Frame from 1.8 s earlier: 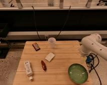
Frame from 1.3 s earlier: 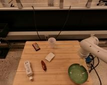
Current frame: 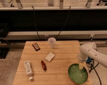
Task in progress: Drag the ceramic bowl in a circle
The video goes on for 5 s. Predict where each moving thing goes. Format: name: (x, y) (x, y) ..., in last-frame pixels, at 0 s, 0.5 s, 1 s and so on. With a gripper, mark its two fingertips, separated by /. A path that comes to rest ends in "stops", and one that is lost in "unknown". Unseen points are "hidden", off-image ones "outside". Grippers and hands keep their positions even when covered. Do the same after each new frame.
green ceramic bowl: (78, 74) (78, 74) (78, 74) (78, 74) (78, 74) (78, 74) (77, 72) (75, 70) (73, 70) (72, 69) (72, 69)
robot's right gripper: (80, 69)/(76, 58) (79, 70)/(76, 59) (79, 71)/(75, 60) (78, 70)/(75, 61) (77, 69)/(75, 63) (75, 65)/(75, 64) (73, 63)/(73, 62) (71, 62)/(71, 61) (69, 61)/(69, 61) (68, 61)/(68, 60) (68, 61)/(67, 60)

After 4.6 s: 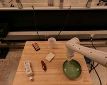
green ceramic bowl: (72, 69) (71, 69) (71, 68) (70, 67) (70, 67) stops
robot's right gripper: (68, 61)/(67, 60) (67, 60)/(67, 60) (67, 60)/(66, 59) (66, 60)/(66, 59) (66, 59)/(66, 59) stops

